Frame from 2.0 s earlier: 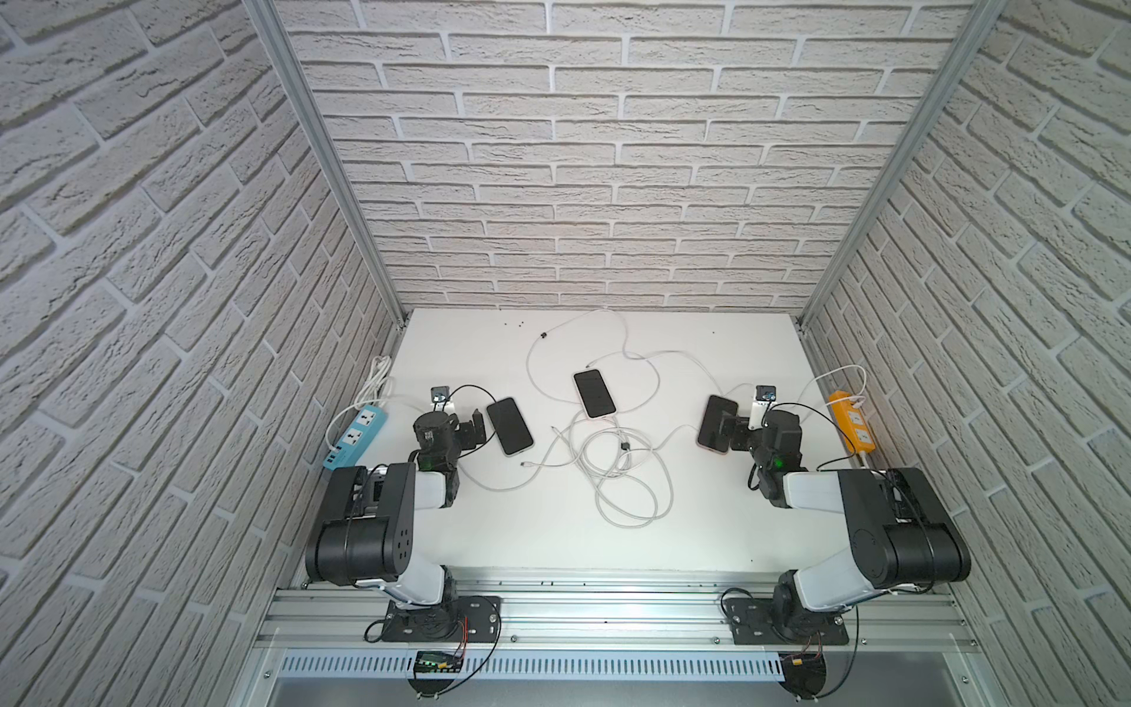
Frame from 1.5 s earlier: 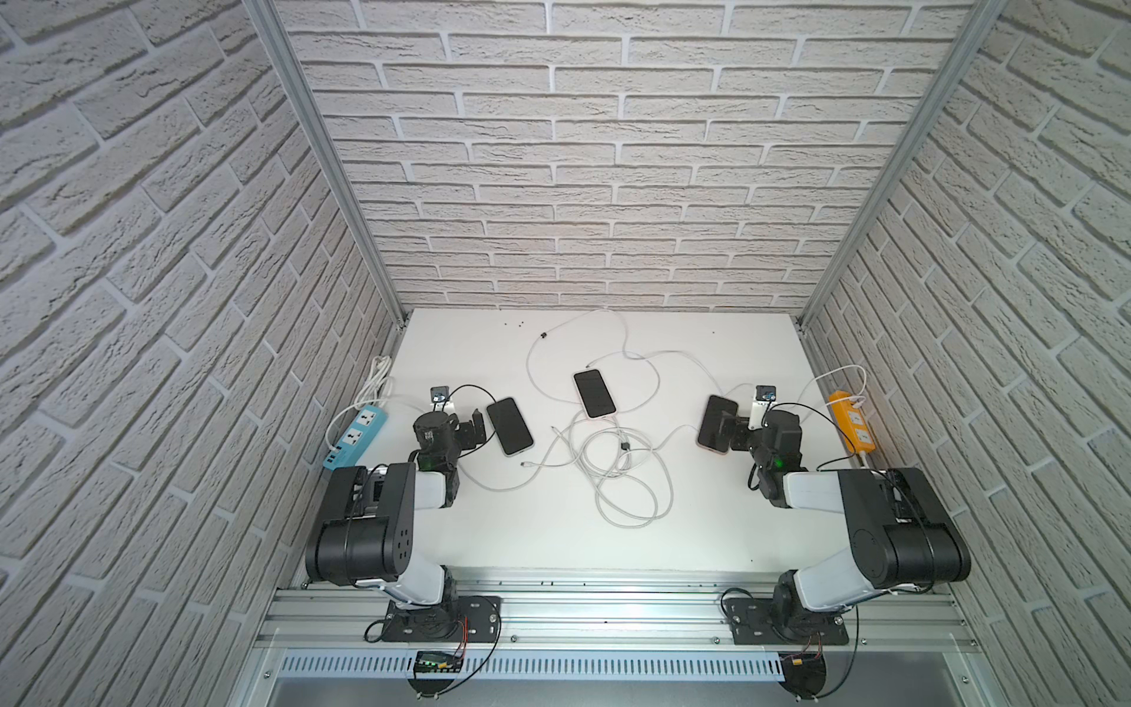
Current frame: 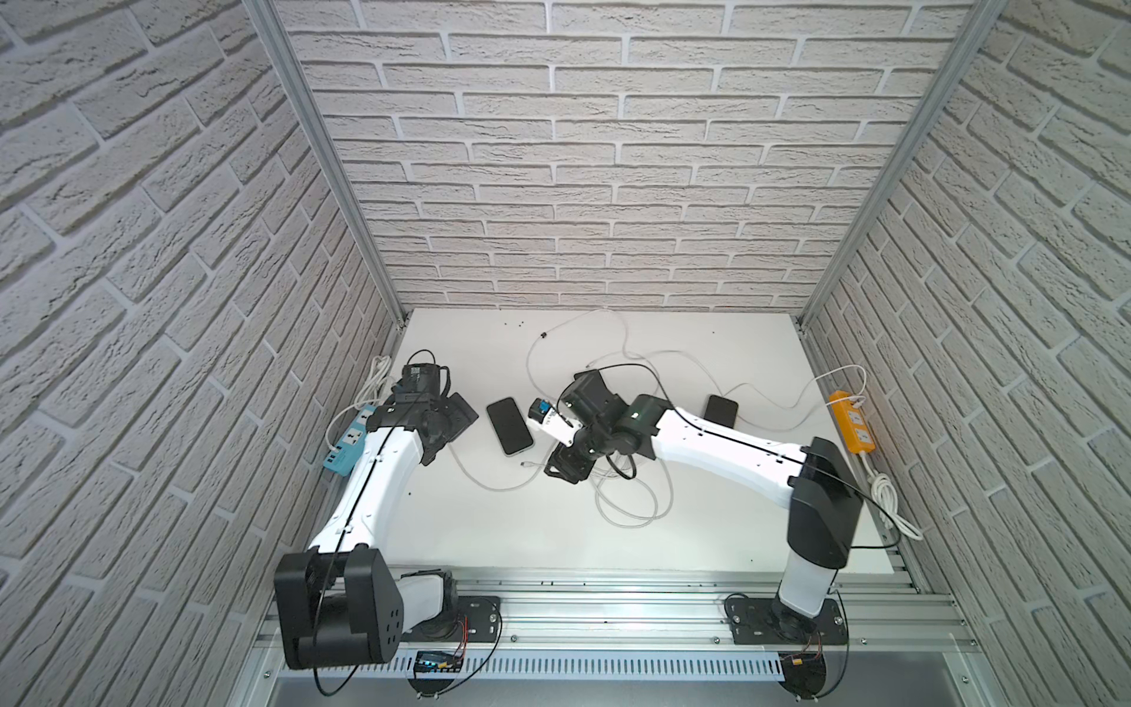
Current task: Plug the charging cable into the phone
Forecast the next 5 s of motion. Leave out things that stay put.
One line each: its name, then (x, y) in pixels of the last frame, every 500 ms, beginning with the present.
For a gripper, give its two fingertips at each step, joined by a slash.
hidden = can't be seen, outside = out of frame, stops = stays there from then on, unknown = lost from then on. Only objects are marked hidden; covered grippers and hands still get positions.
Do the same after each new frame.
black phone with pale blue edge: (509, 424) (509, 424) (509, 424) (509, 424) (509, 422) (510, 403) (523, 416) (533, 419) (538, 421) stops
robot's left gripper: (437, 443)/(466, 413) (475, 424)/(510, 404) (486, 429)/(521, 413) (493, 435)/(525, 419) (492, 429)/(521, 416) (497, 404)/(527, 389) (513, 411)/(543, 396) (520, 414)/(549, 397) (525, 419)/(553, 401) (525, 419)/(552, 400) (520, 408)/(535, 389)
robot's right gripper: (548, 471)/(561, 450) (559, 489)/(578, 464) (574, 495)/(596, 467) (576, 497)/(598, 469) (578, 500)/(600, 474) (564, 493)/(585, 471) (548, 459)/(568, 446) (540, 450)/(560, 441) (543, 438)/(556, 434) (546, 440)/(549, 439) (554, 442)/(556, 442)

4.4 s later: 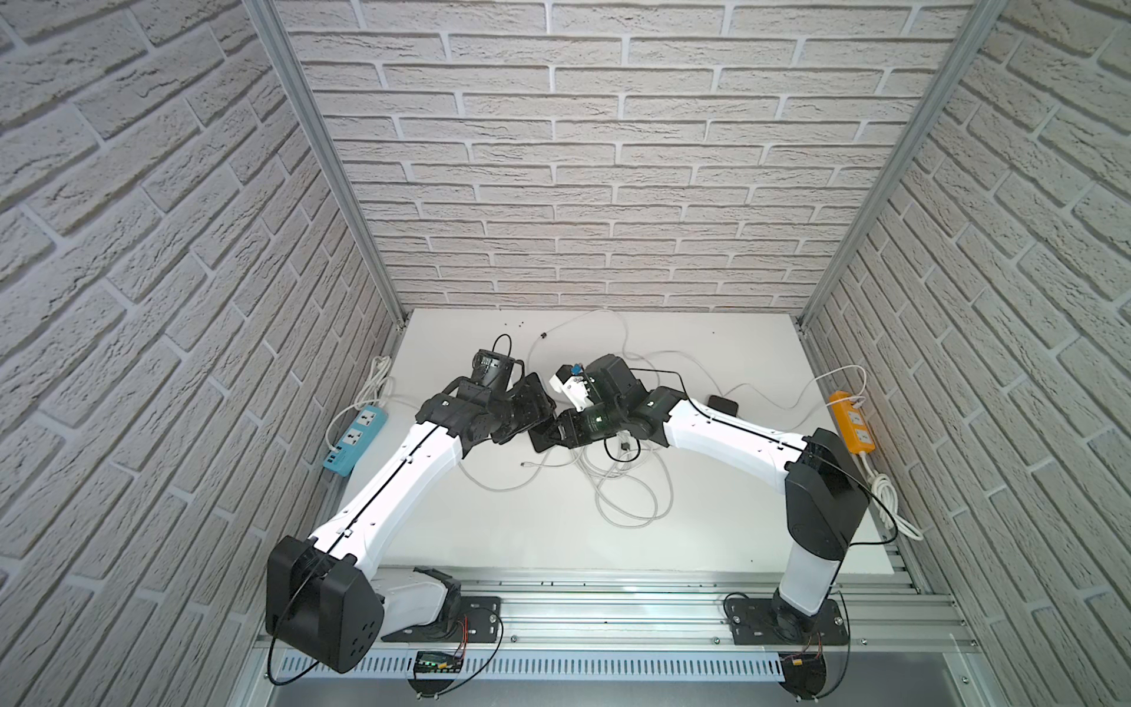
black phone with pale blue edge: (539, 421) (545, 420) (540, 407) (538, 403) (535, 404) (511, 416) (465, 450) (457, 461) stops
robot's left gripper: (526, 418)/(553, 399) (517, 410)/(533, 391) (526, 404)/(536, 390) (531, 390)/(534, 384) (543, 389)/(544, 386) (511, 400)/(512, 397) (459, 445)/(460, 442) (450, 455)/(452, 451) stops
robot's right gripper: (543, 440)/(546, 439) (555, 445)/(557, 445) (547, 435)/(549, 436) (544, 428)/(544, 430) (543, 430)/(544, 432) (557, 433)/(566, 433) (523, 485)/(530, 471) (519, 475)/(524, 463) (526, 475)/(530, 465) (524, 474)/(528, 464) (524, 461)/(528, 451)

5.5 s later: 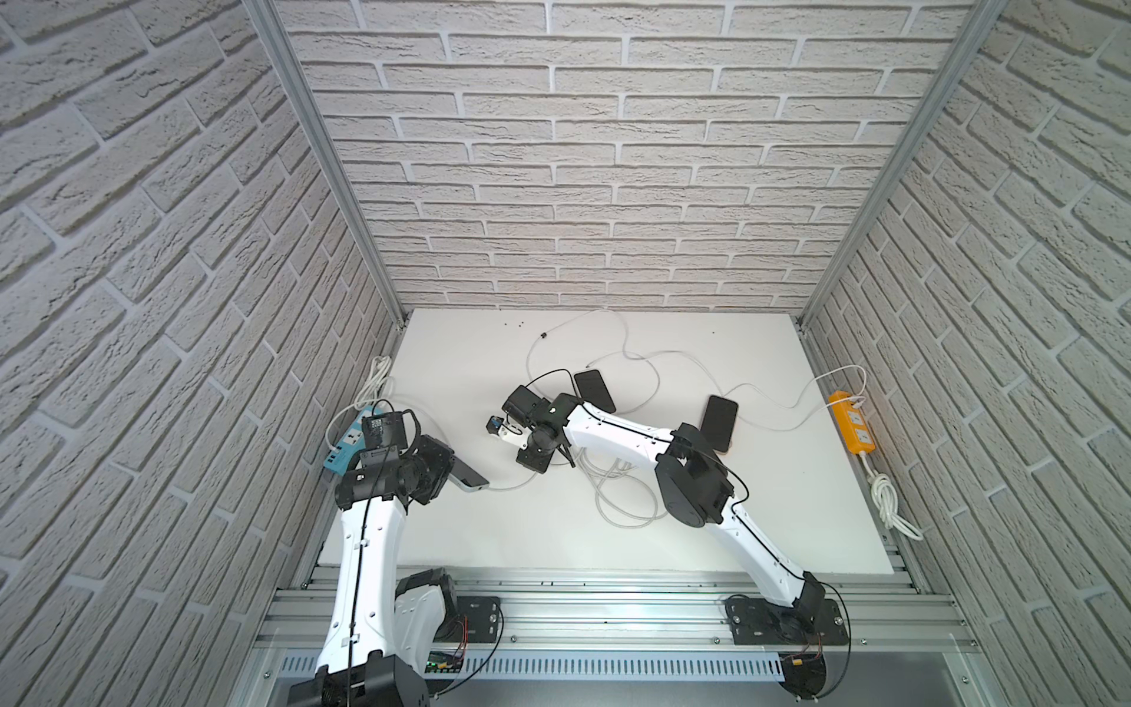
black phone with pale blue edge: (456, 467) (456, 445) (461, 431) (468, 422) stops
robot's left gripper: (452, 459)/(453, 455) (454, 446)/(455, 443) (458, 412)/(459, 409) (470, 407)/(472, 405) stops
robot's right gripper: (529, 461)/(531, 456) (532, 453)/(534, 450) (554, 476)/(556, 471) (522, 484)/(525, 479) (510, 475)/(513, 470) (508, 471)/(512, 466) (509, 465)/(512, 461) stops

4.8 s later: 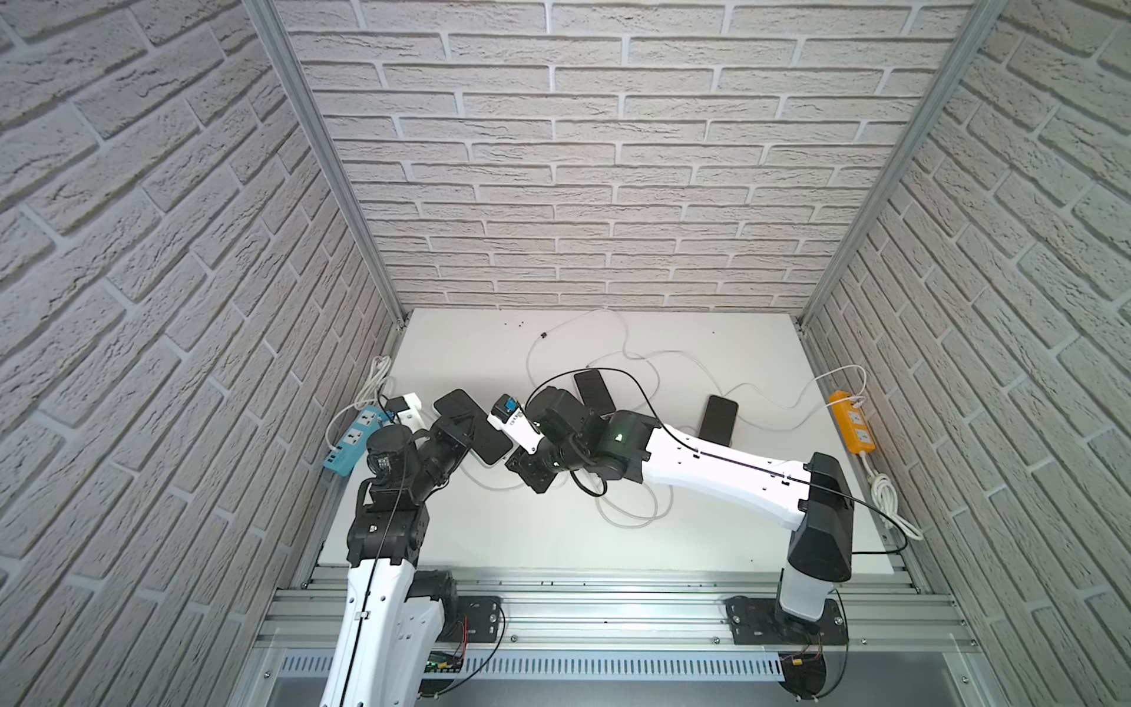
black phone with pale blue edge: (474, 426) (472, 428) (473, 429) (487, 423) (506, 410) stops
black phone with pink edge: (594, 392) (594, 392) (594, 392) (594, 392) (594, 392) (594, 392) (594, 392) (593, 393) (581, 392) (564, 397) (555, 412)
robot's left gripper: (476, 413)/(477, 411) (472, 415)/(473, 412) (473, 419)/(474, 417) (485, 418)/(486, 415) (493, 410)/(500, 402) (470, 417)/(492, 393) (475, 470)/(503, 439) (476, 473)/(503, 443) (486, 459)/(508, 432) (512, 424)/(532, 401) (511, 421)/(529, 402)
robot's right gripper: (508, 464)/(512, 460) (503, 461)/(506, 458) (504, 451)/(517, 438) (584, 435)/(603, 422) (595, 430)/(618, 418) (567, 406)/(598, 395) (575, 404)/(610, 390) (580, 407)/(611, 396) (581, 407)/(608, 397) (555, 434)/(578, 418) (551, 438)/(575, 424)

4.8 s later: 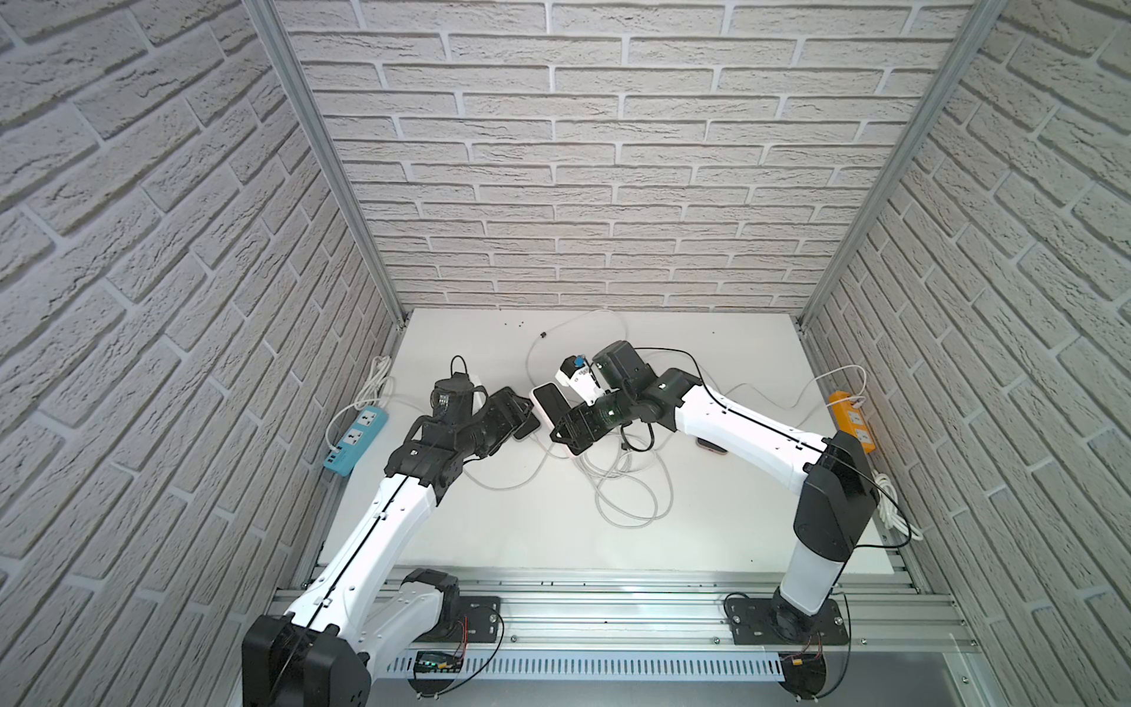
black phone with pink edge: (555, 408) (555, 417) (548, 426) (543, 421) (507, 424) (491, 449) (475, 467) (474, 468) (474, 468) (474, 471) (479, 455)
robot's left gripper: (513, 420)/(531, 399) (510, 419)/(528, 399) (536, 422)/(547, 411) (542, 413)/(546, 410) (493, 414)/(496, 410) (480, 437)/(483, 433) (466, 454)/(469, 450) (465, 457)/(468, 453) (465, 458)/(468, 454) (465, 460)/(468, 456) (469, 451)/(472, 447)
robot's right gripper: (552, 438)/(575, 423) (550, 443)/(574, 430) (542, 454)/(565, 440) (541, 448)/(563, 433) (509, 445)/(525, 423) (507, 461)/(523, 442) (548, 405)/(564, 398) (549, 437)/(560, 428) (554, 436)/(562, 430) stops

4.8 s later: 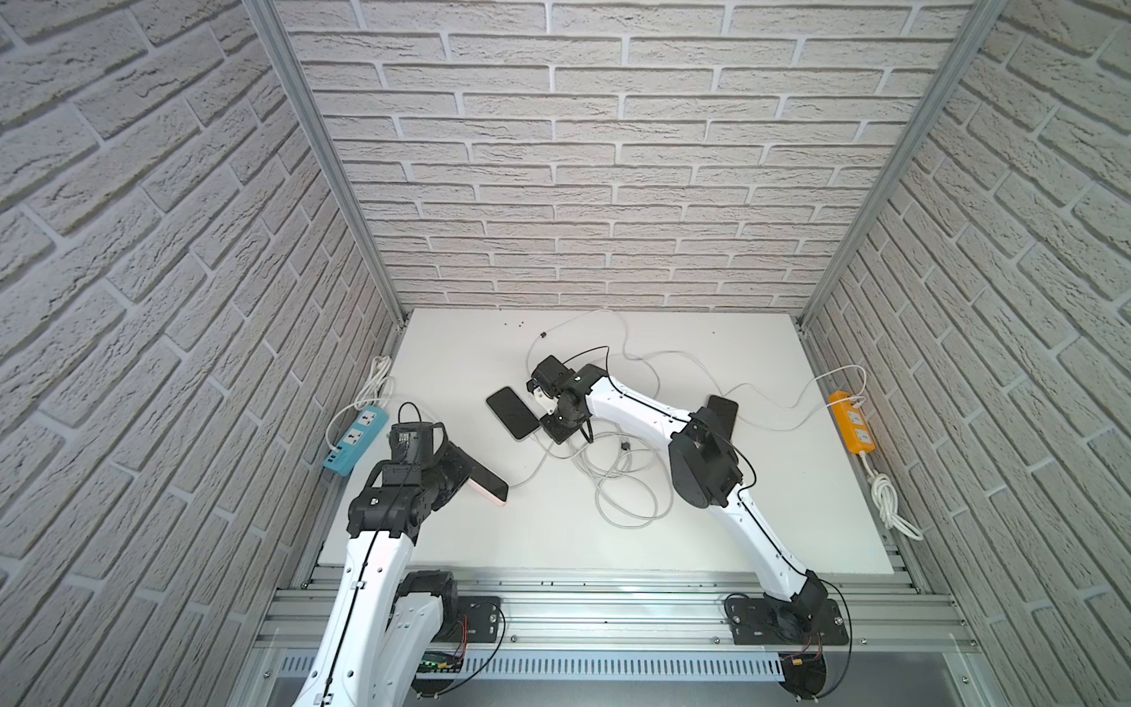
black phone with pink edge: (475, 472) (484, 430) (505, 396) (513, 397) (521, 398) (525, 399) (526, 399) (518, 405) stops
robot's left gripper: (467, 461)/(470, 457) (474, 416)/(477, 412) (496, 379)/(499, 377) (515, 375)/(517, 374) (518, 382)/(520, 380) (521, 383)/(522, 381) (523, 382)/(525, 380) (512, 385)/(514, 383) (502, 395)/(505, 392) stops
robot's right gripper: (556, 433)/(557, 432) (567, 417)/(569, 416) (571, 453)/(571, 452) (560, 451)/(560, 450) (566, 445)/(566, 444) (568, 449)/(568, 449) (566, 446)/(566, 445) (576, 437)/(577, 436) (572, 449)/(573, 446) (571, 434)/(573, 432) (569, 439)/(570, 436)

